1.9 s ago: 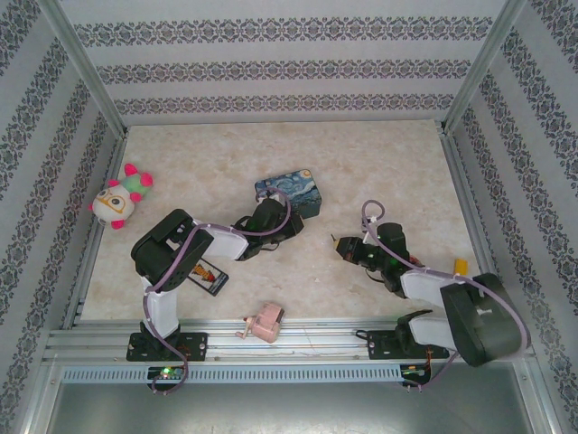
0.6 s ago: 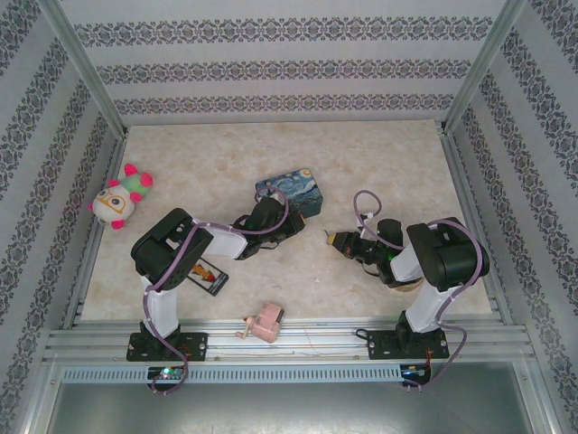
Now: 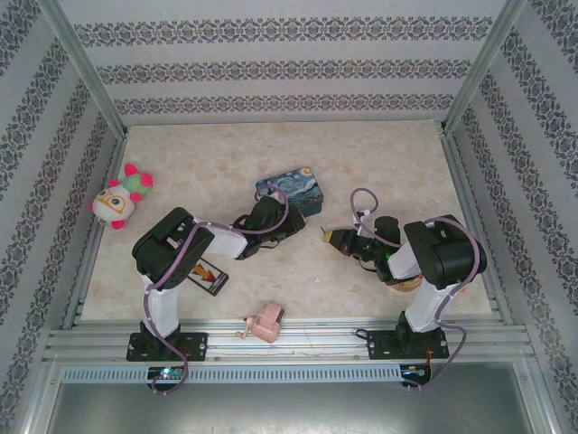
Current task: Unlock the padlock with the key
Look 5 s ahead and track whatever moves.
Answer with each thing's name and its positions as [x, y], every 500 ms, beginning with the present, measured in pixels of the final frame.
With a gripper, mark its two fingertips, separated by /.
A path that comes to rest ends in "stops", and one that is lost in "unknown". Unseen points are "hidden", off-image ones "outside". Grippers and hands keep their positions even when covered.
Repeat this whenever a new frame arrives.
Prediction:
small silver key: [322, 230] [313, 224] stops
robot's right gripper: [326, 236]/[326, 236] [317, 231]/[317, 231] stops

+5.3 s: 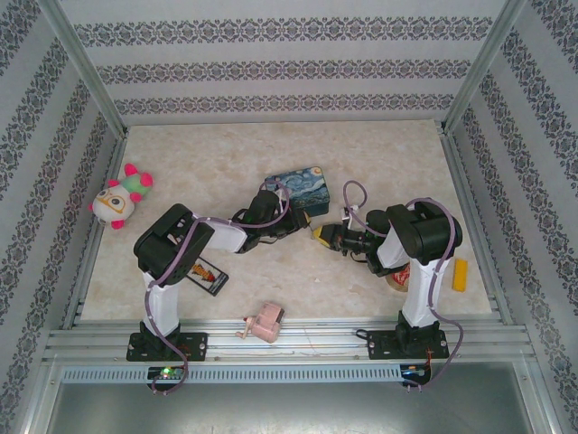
small silver key: [311, 229] [312, 228] [314, 224] [315, 225] [315, 226] [315, 227] [313, 231] [319, 235] [321, 231] stops
robot's left gripper: [306, 221]/[308, 220] [307, 221]/[309, 220] [307, 218]/[309, 216] [307, 217]/[310, 215] [306, 218]/[313, 213] [296, 220]/[304, 215] [294, 219]/[299, 216] [290, 224]/[306, 220] [293, 219]/[313, 218] stops
robot's right gripper: [314, 233]/[314, 233] [314, 232]/[314, 232] [317, 226]/[317, 227] [318, 223]/[318, 223] [318, 223]/[318, 223] [317, 231]/[317, 231] [315, 233]/[315, 233] [320, 238]/[320, 238] [323, 234]/[323, 234] [327, 236]/[327, 237] [329, 236]/[329, 236]

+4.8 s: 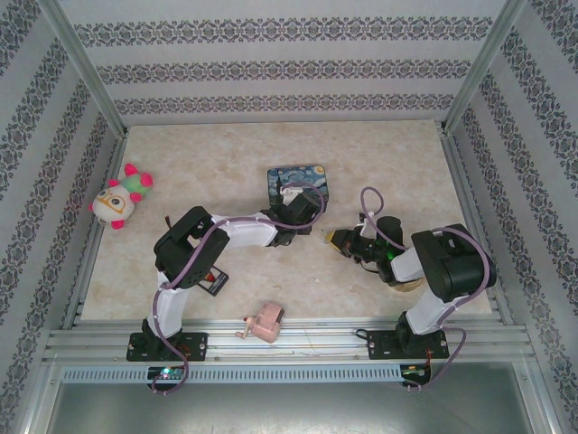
robot's left gripper: [289, 218]/[304, 218] [290, 218]/[305, 219] [291, 216]/[301, 217] [295, 216]/[303, 216] [306, 223]/[313, 221] [312, 224]/[319, 220] [312, 224]/[319, 220] stops

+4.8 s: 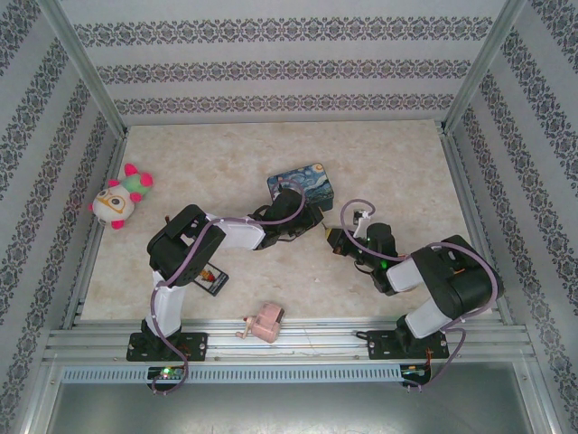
small silver key: [324, 226] [323, 225] [322, 225] [322, 224] [320, 224] [320, 223] [319, 222] [318, 220] stops
robot's right gripper: [327, 232]/[327, 232] [326, 234]/[327, 234] [325, 231]/[326, 231] [325, 230]/[325, 230] [322, 229]/[322, 229] [323, 228]/[323, 228] [323, 227]/[323, 227] [323, 227]/[323, 227] [323, 221]/[324, 221] stops

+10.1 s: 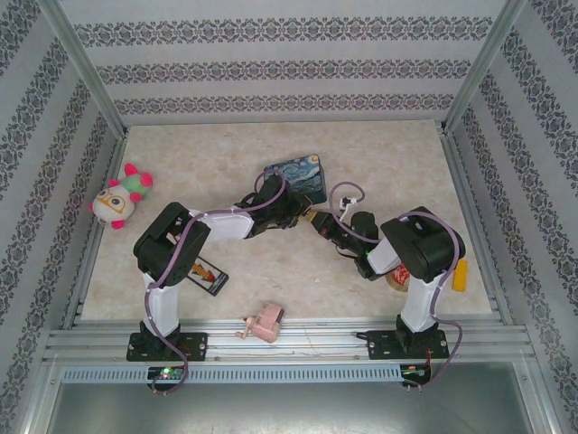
small silver key: [307, 213] [303, 210] [307, 213] [310, 216] [309, 217] [309, 219] [309, 221] [310, 221] [313, 224] stops
robot's left gripper: [305, 214]/[310, 207] [302, 211]/[307, 204] [309, 227]/[325, 207] [296, 218]/[313, 205] [291, 217]/[304, 207] [297, 216]/[304, 210] [302, 213]/[304, 211] [303, 213]/[305, 212] stops
robot's right gripper: [310, 215]/[310, 215] [306, 211]/[307, 212] [312, 217]/[312, 217] [313, 219]/[313, 219] [312, 221]/[312, 221] [310, 221]/[311, 221] [311, 223]/[311, 223] [311, 218]/[313, 223] [326, 228]/[332, 233] [336, 223]/[347, 223] [317, 237]/[327, 233]

